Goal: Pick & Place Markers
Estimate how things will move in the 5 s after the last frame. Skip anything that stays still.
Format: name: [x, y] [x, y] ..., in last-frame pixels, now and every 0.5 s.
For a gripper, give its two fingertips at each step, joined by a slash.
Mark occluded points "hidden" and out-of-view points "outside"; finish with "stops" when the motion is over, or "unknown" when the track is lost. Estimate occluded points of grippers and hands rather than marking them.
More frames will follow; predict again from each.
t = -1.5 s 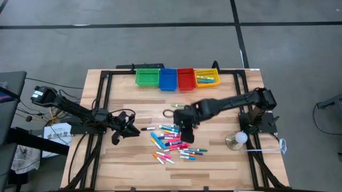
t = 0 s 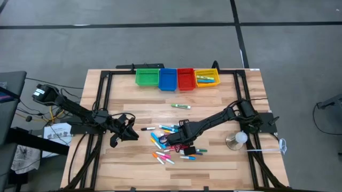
pink highlighter: hidden hidden hidden hidden hidden [156, 128] [148, 127] [144, 125] [146, 119] [150, 113] [159, 103]
robot's left gripper: [139, 138]/[138, 140] [140, 138]/[138, 140] [140, 138]/[139, 140] [140, 138]/[139, 140] [140, 137]/[139, 139] [141, 135]/[140, 137] [142, 133]/[140, 136] [141, 127]/[138, 131] [142, 123]/[139, 131] [142, 122]/[139, 130] [146, 120]/[144, 128]
robot's right gripper: [186, 140]/[186, 136] [186, 141]/[186, 137] [187, 140]/[187, 138] [191, 139]/[191, 137] [184, 139]/[183, 137] [171, 132]/[171, 130] [157, 133]/[158, 130] [154, 130]/[155, 128] [154, 132]/[155, 129] [154, 130]/[155, 128] [168, 107]/[168, 104]

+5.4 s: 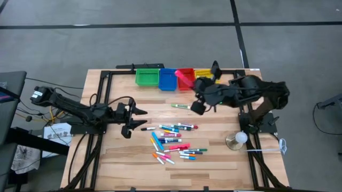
pink highlighter: [185, 79] [203, 71] [204, 73] [206, 75] [207, 78] stops
robot's left gripper: [148, 113]/[147, 121] [153, 108]/[153, 115] [158, 105]/[159, 112] [158, 104]/[159, 111] [158, 104]/[159, 111] [158, 105]/[159, 111] [159, 110]/[159, 116] [158, 118]/[157, 125] [157, 128]/[155, 134] [157, 134]/[155, 142] [157, 133]/[156, 139]
robot's right gripper: [191, 86]/[192, 84] [207, 79]/[208, 77] [212, 77]/[212, 75] [216, 78]/[216, 76] [216, 80]/[216, 78] [215, 83]/[216, 77] [208, 77]/[211, 72] [194, 107]/[194, 101] [186, 131]/[186, 125] [183, 145]/[183, 140] [186, 149]/[186, 144]

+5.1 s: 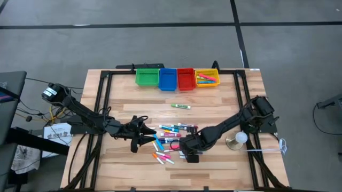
pink highlighter: [180, 146] [180, 146] [181, 147] [181, 146] [180, 145] [180, 143] [171, 146] [157, 145] [153, 130] [154, 124] [153, 124]
robot's left gripper: [157, 133]/[156, 139] [157, 133]/[156, 139] [157, 133]/[156, 139] [157, 133]/[156, 139] [157, 133]/[156, 139] [157, 133]/[156, 139] [157, 133]/[156, 139] [157, 133]/[156, 139] [157, 133]/[156, 139] [152, 133]/[150, 141] [147, 128]/[146, 136]
robot's right gripper: [186, 149]/[186, 144] [185, 146]/[185, 142] [188, 146]/[188, 142] [188, 146]/[188, 142] [187, 143]/[187, 142] [189, 146]/[189, 144] [179, 148]/[179, 146] [167, 143]/[166, 140] [164, 129]/[164, 127] [165, 124]/[164, 122] [164, 126]/[164, 123]

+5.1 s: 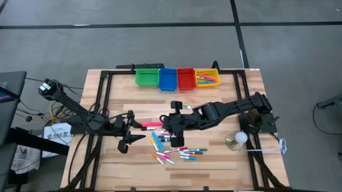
pink highlighter: [153, 124] [163, 120] [172, 115] [183, 110] [184, 114] [169, 126] [174, 111] [185, 92] [203, 72] [206, 74] [206, 78]
robot's left gripper: [147, 128]/[146, 136] [147, 128]/[146, 136] [147, 128]/[146, 136] [147, 128]/[146, 136] [147, 128]/[146, 136] [147, 128]/[146, 136] [145, 126]/[144, 134] [144, 111]/[144, 119] [147, 101]/[149, 107] [146, 95]/[149, 100] [147, 95]/[149, 101]
robot's right gripper: [163, 126]/[163, 124] [162, 129]/[162, 126] [173, 126]/[173, 123] [193, 115]/[193, 112] [193, 118]/[194, 115] [179, 128]/[180, 126] [183, 114]/[184, 111] [194, 92]/[194, 90] [210, 74]/[211, 72] [211, 79]/[212, 77] [211, 79]/[211, 77]

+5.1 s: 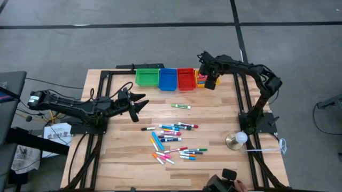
robot's left gripper: [147, 95]/[149, 101] [147, 95]/[149, 101] [148, 98]/[150, 105] [150, 113]/[149, 119] [147, 124]/[145, 131] [149, 129]/[146, 136] [154, 132]/[151, 138] [156, 133]/[152, 139] [155, 134]/[152, 139] stops
robot's right gripper: [211, 79]/[212, 76] [209, 79]/[212, 73] [200, 85]/[203, 80] [187, 111]/[188, 105] [182, 128]/[183, 123] [183, 136]/[184, 131] stops

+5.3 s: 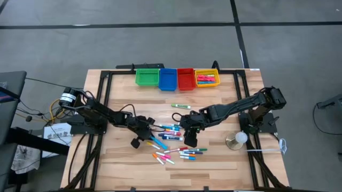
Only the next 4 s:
blue highlighter: [159, 142] [161, 137] [161, 125] [160, 101] [154, 87] [153, 90] [153, 91] [156, 95] [157, 95]
robot's left gripper: [154, 138]/[153, 140] [157, 132]/[156, 135] [156, 124]/[155, 127] [155, 97]/[155, 100] [150, 94]/[150, 97] [150, 96]/[150, 99] [150, 96]/[150, 99] [152, 99]/[152, 102] [154, 99]/[153, 102]
robot's right gripper: [184, 136]/[185, 131] [181, 136]/[181, 132] [176, 125]/[176, 120] [188, 96]/[190, 90] [169, 89]/[171, 84] [156, 93]/[158, 88] stops

